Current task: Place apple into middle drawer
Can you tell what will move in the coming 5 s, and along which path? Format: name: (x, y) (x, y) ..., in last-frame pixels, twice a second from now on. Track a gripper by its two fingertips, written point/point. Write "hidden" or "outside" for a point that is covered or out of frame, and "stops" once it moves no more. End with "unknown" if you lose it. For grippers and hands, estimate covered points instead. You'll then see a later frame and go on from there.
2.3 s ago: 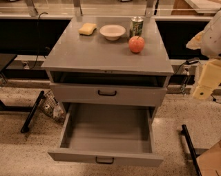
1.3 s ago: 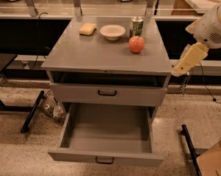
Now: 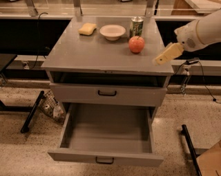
red apple: (136, 44) (136, 44) (136, 44) (136, 44) (136, 44) (136, 44) (135, 45) (132, 46) (130, 46) (138, 40) (141, 37)
robot gripper with yellow fingers: (155, 62)/(157, 58) (149, 58)/(151, 54) (144, 54)/(147, 50) (140, 51)/(143, 45) (133, 49)/(137, 41) (130, 47)/(134, 40) (127, 46)/(132, 40) (124, 46)/(129, 41) (123, 46)/(128, 41) (130, 41)/(137, 33) (133, 40)/(140, 31)

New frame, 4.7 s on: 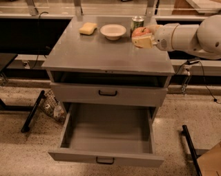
red apple: (141, 37) (139, 41) (133, 51) (122, 70) (110, 89) (106, 105) (102, 124) (102, 128) (102, 132) (104, 130) (106, 127)
robot gripper with yellow fingers: (133, 40)/(140, 31) (131, 44)/(138, 34) (124, 55)/(132, 43) (114, 74)/(122, 62) (104, 94)/(112, 80) (99, 109)/(107, 97) (95, 129)/(103, 118) (95, 132)/(102, 122) (95, 135)/(102, 126) (98, 133)/(105, 123) (100, 130)/(107, 121)

